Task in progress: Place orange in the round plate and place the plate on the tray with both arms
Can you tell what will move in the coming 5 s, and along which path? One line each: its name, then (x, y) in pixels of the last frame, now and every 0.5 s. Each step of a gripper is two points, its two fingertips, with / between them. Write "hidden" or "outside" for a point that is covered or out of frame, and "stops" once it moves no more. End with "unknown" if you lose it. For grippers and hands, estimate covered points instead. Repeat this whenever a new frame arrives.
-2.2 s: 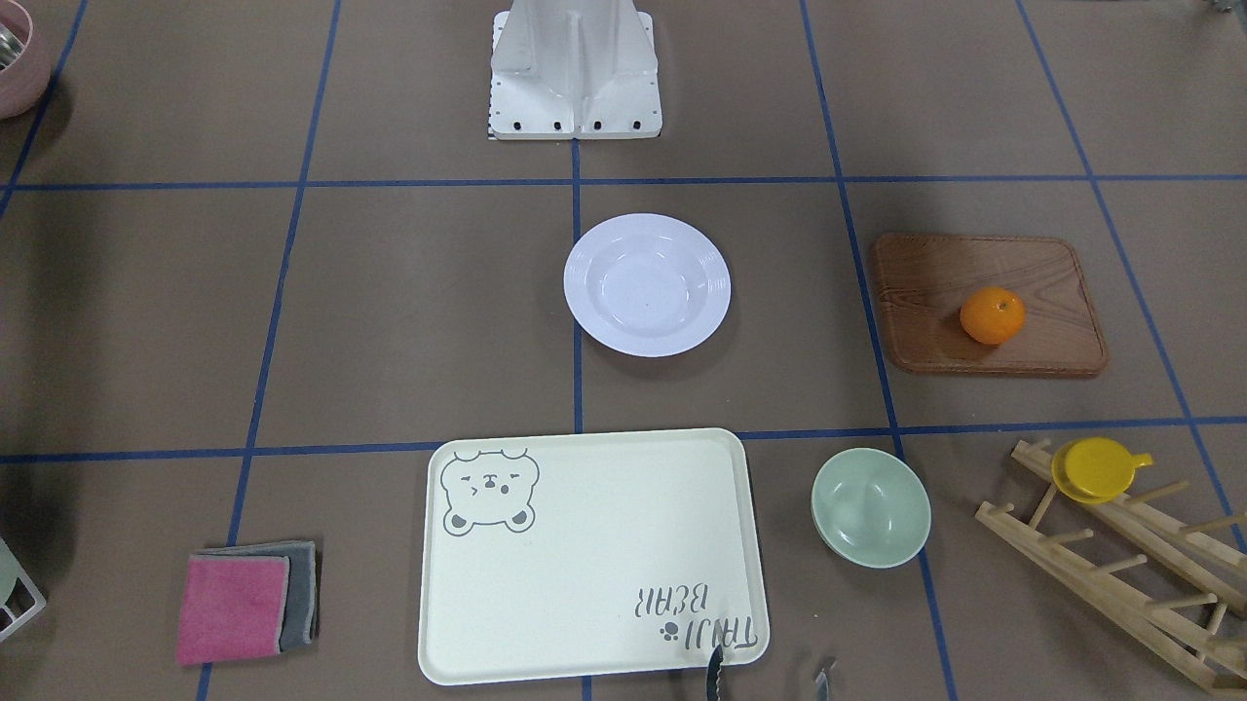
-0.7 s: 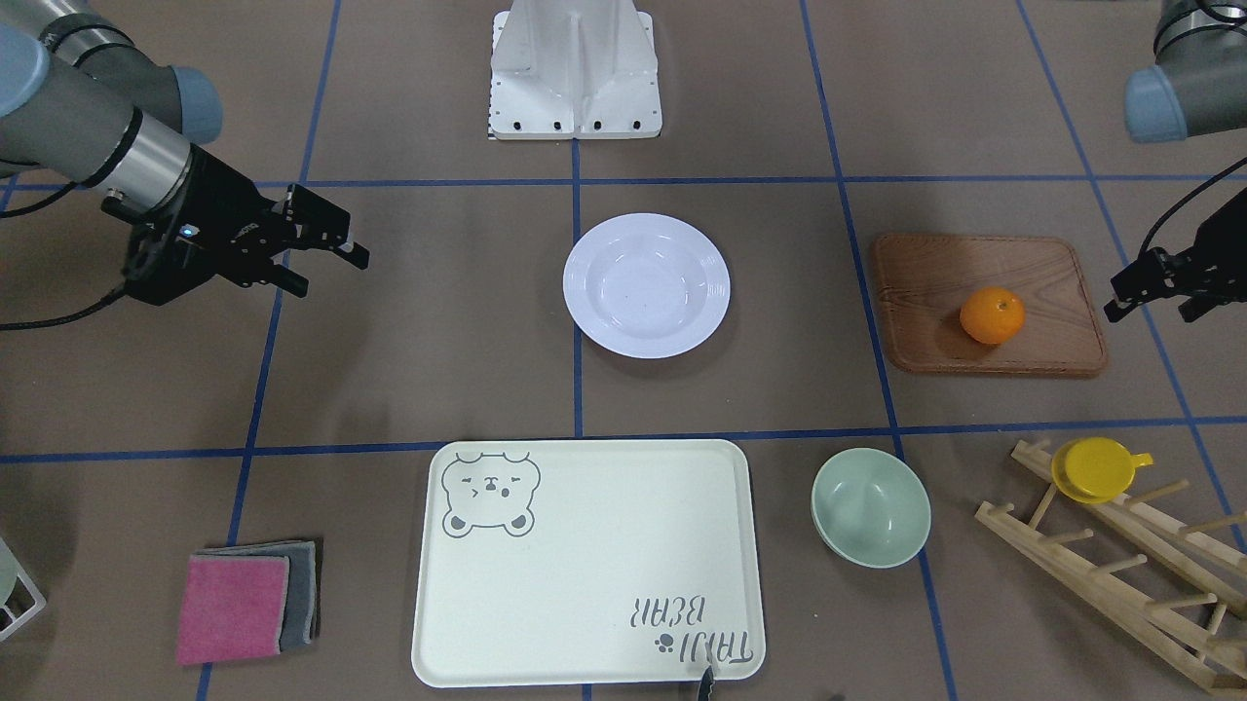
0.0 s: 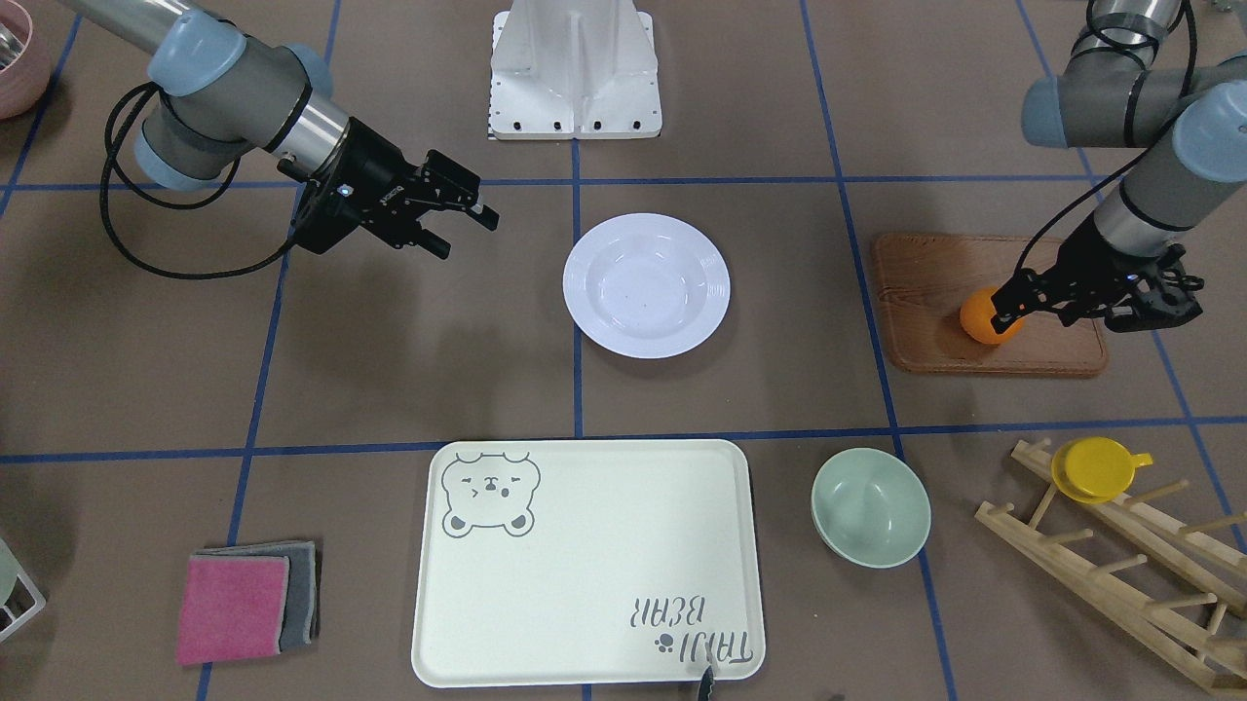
orange: (992, 315) (993, 315) (965, 313) (913, 308) (860, 304) (773, 283) (695, 269) (654, 274) (618, 278) (623, 269) (652, 271)
robot's left gripper: (1063, 322)/(1000, 327) (1033, 320)/(972, 326) (1022, 315)/(965, 321) (996, 312)/(948, 317) (917, 306)/(867, 315) (785, 278)/(735, 291) (715, 260)/(665, 273) (698, 263)/(649, 277) (710, 265)/(650, 282) (719, 268)/(658, 283) (728, 266)/(667, 282)
robot's right gripper: (494, 226)/(449, 254) (498, 225)/(454, 253) (505, 223)/(460, 251) (530, 236)/(486, 261) (569, 245)/(529, 269) (579, 261)/(539, 283) (591, 271)/(551, 292) (593, 275)/(554, 295) (598, 282)/(562, 299) (607, 284)/(572, 300) (604, 285)/(591, 291)

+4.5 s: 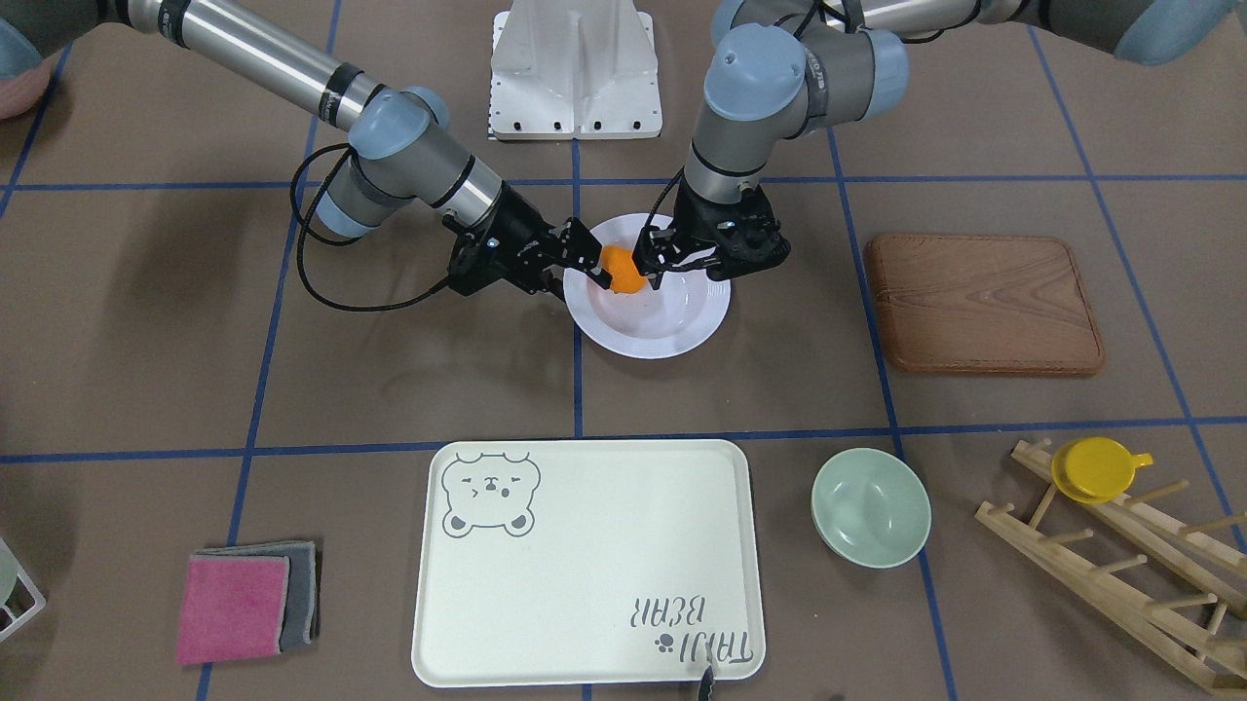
orange: (623, 269) (654, 271) (685, 273) (713, 280) (708, 348) (703, 417) (659, 505) (601, 601) (614, 576) (617, 553) (621, 531)
white round plate: (647, 284) (658, 280) (668, 275) (678, 275) (681, 328) (683, 382) (649, 464) (603, 556) (607, 545) (607, 539) (606, 533)
robot's left gripper: (719, 268)/(658, 283) (728, 266)/(667, 282) (732, 266)/(670, 281) (779, 260)/(714, 267) (873, 267)/(803, 265) (955, 286)/(882, 280) (1077, 320)/(998, 311) (1095, 325)/(1015, 316) stops
robot's right gripper: (607, 283)/(572, 300) (603, 285)/(592, 291) (607, 279)/(603, 280) (614, 266)/(612, 267) (604, 282)/(602, 283) (604, 336)/(602, 337) (567, 448)/(566, 448) (543, 496)/(542, 496) (558, 474)/(556, 474) (553, 474)/(550, 472) (557, 457)/(509, 446)

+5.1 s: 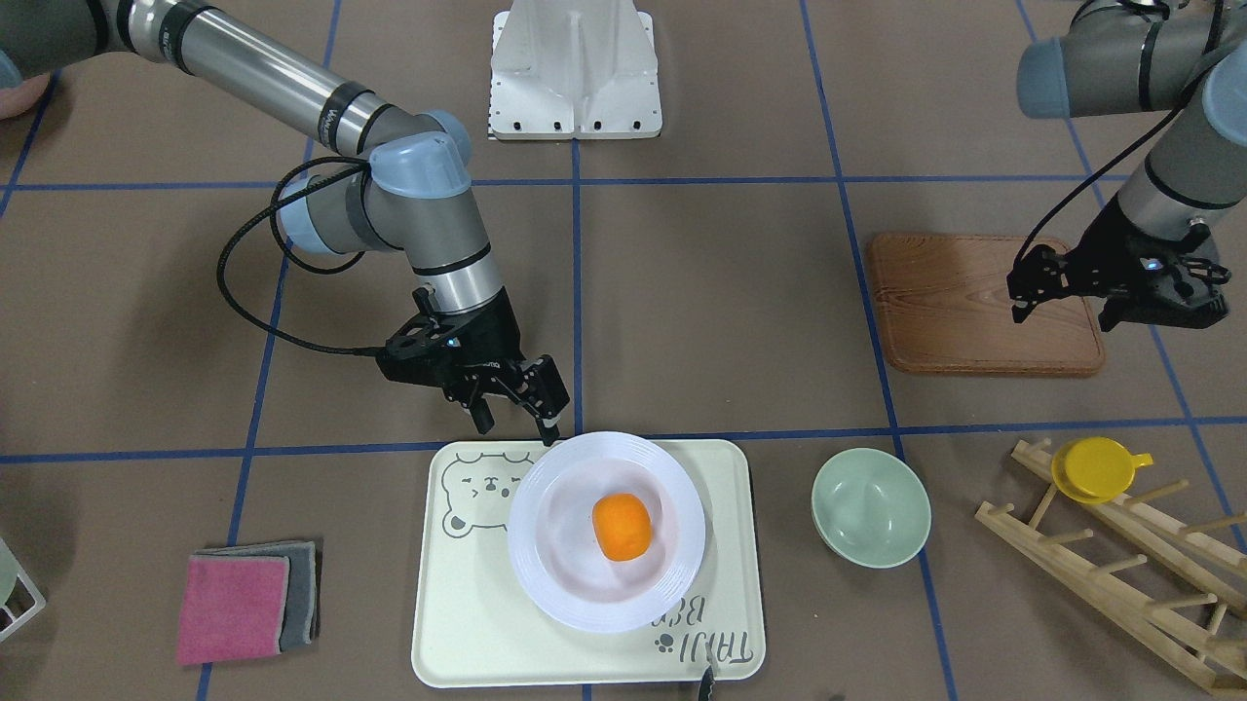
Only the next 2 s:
orange: (622, 526) (617, 496) (616, 509) (616, 532) (619, 538)
robot's left gripper: (1099, 325)/(1019, 317) (1101, 324)/(1021, 315) (1125, 309)/(1045, 297) (1170, 278)/(1095, 264) (1219, 257)/(1144, 248)
robot's right gripper: (549, 441)/(491, 432) (421, 392)/(340, 401) (175, 406)/(79, 427) outside outside

